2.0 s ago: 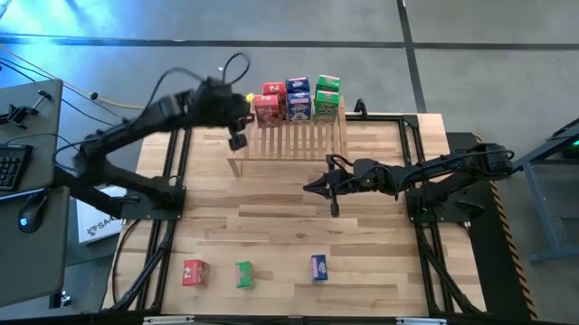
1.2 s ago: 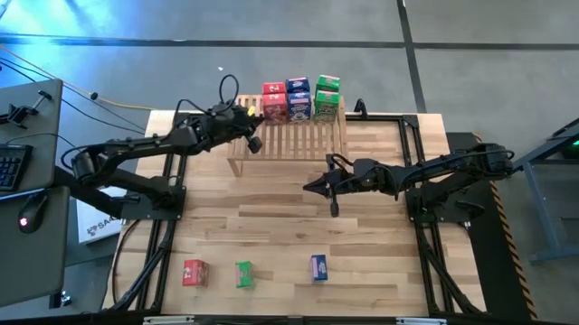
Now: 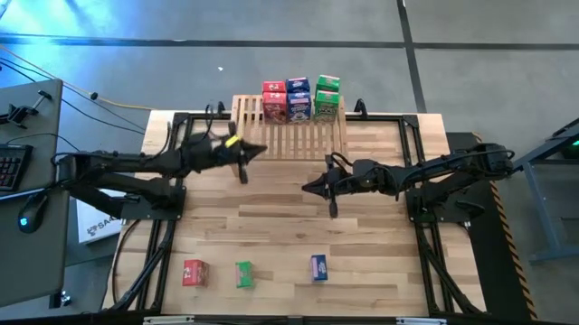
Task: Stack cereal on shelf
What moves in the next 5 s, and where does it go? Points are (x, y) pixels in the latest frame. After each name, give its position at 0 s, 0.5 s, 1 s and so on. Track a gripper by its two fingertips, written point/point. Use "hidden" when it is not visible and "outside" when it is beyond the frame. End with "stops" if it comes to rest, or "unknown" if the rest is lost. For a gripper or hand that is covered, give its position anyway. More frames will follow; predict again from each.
blue cereal box: (318, 268) (318, 268) (318, 268) (318, 268) (318, 268) (318, 268) (318, 268) (318, 267) (308, 230) (291, 168) (299, 125)
robot's left gripper: (267, 147)/(267, 147) (265, 184)/(265, 184) (259, 214)/(258, 214) (255, 225)/(255, 225) (256, 221)/(256, 221) (256, 221)/(256, 221) (256, 221)/(256, 221) (256, 221)/(256, 221) (255, 221)/(255, 221) (255, 212)/(255, 212) (259, 209)/(259, 209)
robot's right gripper: (302, 189)/(302, 189) (297, 219)/(299, 209) (284, 243)/(283, 229) (288, 250)/(288, 249) (315, 262)/(321, 251) (314, 267)/(332, 258) (309, 269)/(327, 261) (316, 272)/(330, 265) (309, 261)/(316, 254) (299, 178)/(301, 168) (307, 133)/(307, 123)

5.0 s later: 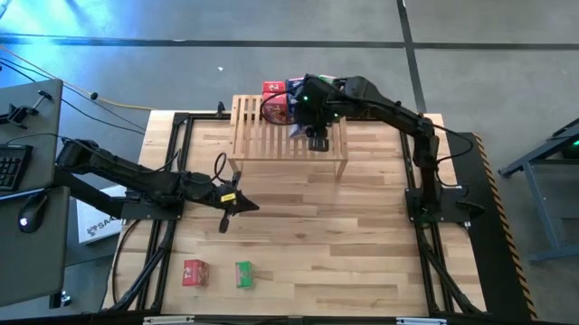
robot's right gripper: (307, 133)/(307, 123) (304, 132)/(304, 120) (300, 127)/(300, 110) (318, 141)/(319, 135) (319, 136)/(319, 136) (311, 134)/(311, 134) (305, 131)/(305, 131) (310, 135)/(310, 135) (306, 135)/(306, 135) (298, 129)/(298, 129) (301, 160)/(301, 160)

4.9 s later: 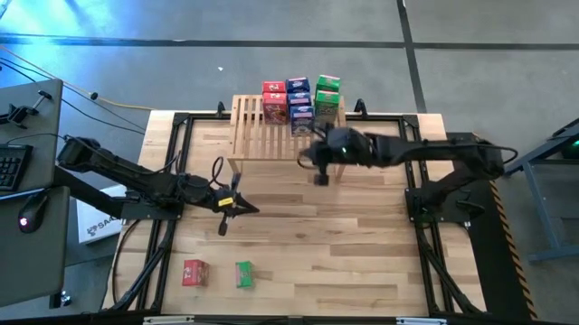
green cereal box: (244, 274) (244, 274) (244, 274) (245, 274) (246, 274) (251, 274) (258, 270) (262, 269) stops
robot's left gripper: (259, 212)/(259, 212) (244, 251)/(242, 254) (246, 260)/(235, 272) (248, 263)/(235, 273) (250, 263)/(237, 272) (249, 261)/(243, 270) (252, 257)/(248, 267) (255, 257)/(253, 267) stops
robot's right gripper: (300, 149)/(300, 149) (310, 185)/(310, 185) (311, 187)/(311, 187) (312, 187)/(312, 187) (312, 187)/(312, 187) (311, 190)/(311, 190) (311, 207)/(311, 205) (286, 264)/(286, 243) (266, 281)/(268, 260) (261, 274)/(266, 255) (260, 277)/(265, 260)

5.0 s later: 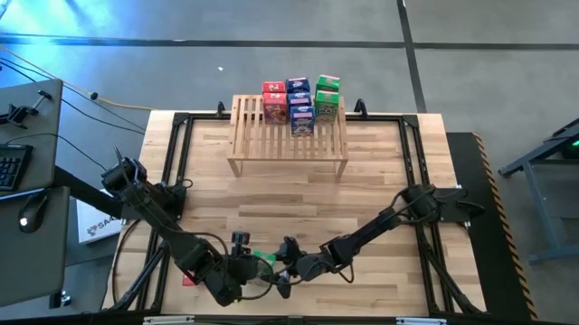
green cereal box: (262, 265) (260, 265) (269, 260) (279, 255) (295, 217) (315, 168) (331, 125) (328, 125) (328, 122) stops
robot's left gripper: (258, 261)/(257, 270) (257, 263)/(256, 272) (251, 274)/(251, 276) (251, 291)/(251, 291) (258, 249)/(258, 249) (261, 209)/(261, 209) (263, 197)/(263, 197) stops
robot's right gripper: (260, 277)/(265, 260) (260, 271)/(262, 262) (260, 278)/(260, 269) (278, 265)/(277, 256) (301, 228)/(301, 218) (335, 157)/(336, 147) (332, 124)/(332, 116) (329, 127)/(330, 120) (328, 123)/(329, 115) (328, 120)/(332, 107) (350, 121)/(354, 111)

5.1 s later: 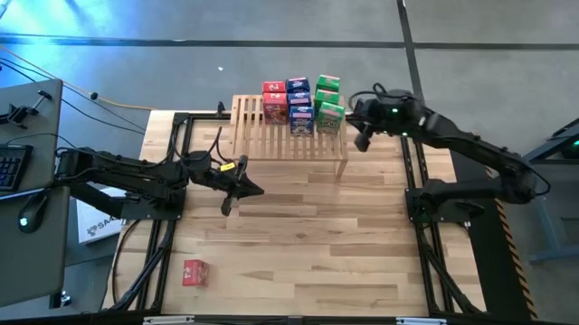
robot's left gripper: (264, 193)/(264, 193) (264, 193)/(264, 193) (265, 192)/(265, 192) (264, 199)/(264, 199) (233, 222)/(234, 231) (198, 258)/(210, 273) (183, 267)/(202, 275) (183, 272)/(201, 279) (182, 274)/(201, 280) (183, 270)/(201, 276) (196, 254)/(208, 263)
robot's right gripper: (348, 121)/(350, 116) (338, 114)/(339, 113) (344, 116)/(344, 116) (341, 143)/(341, 143) (342, 151)/(342, 151) stops

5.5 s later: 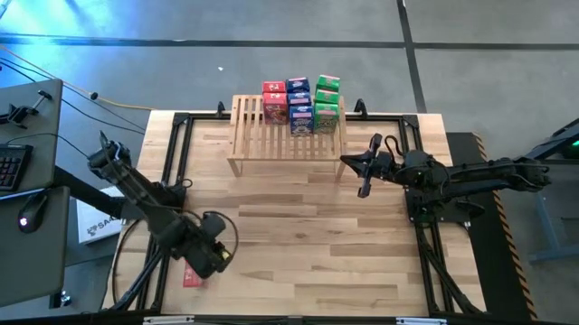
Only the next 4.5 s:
red cereal box: (195, 273) (195, 273) (195, 273) (195, 274) (208, 261) (229, 223) (250, 176) (272, 129) (276, 120) (277, 122)
robot's left gripper: (213, 243)/(220, 250) (189, 264)/(202, 269) (182, 269)/(198, 274) (185, 269)/(201, 275) (198, 262)/(206, 267) (234, 209)/(236, 217) (256, 141)/(256, 150) (268, 118)/(268, 127) (269, 114)/(269, 128) (271, 102)/(272, 118)

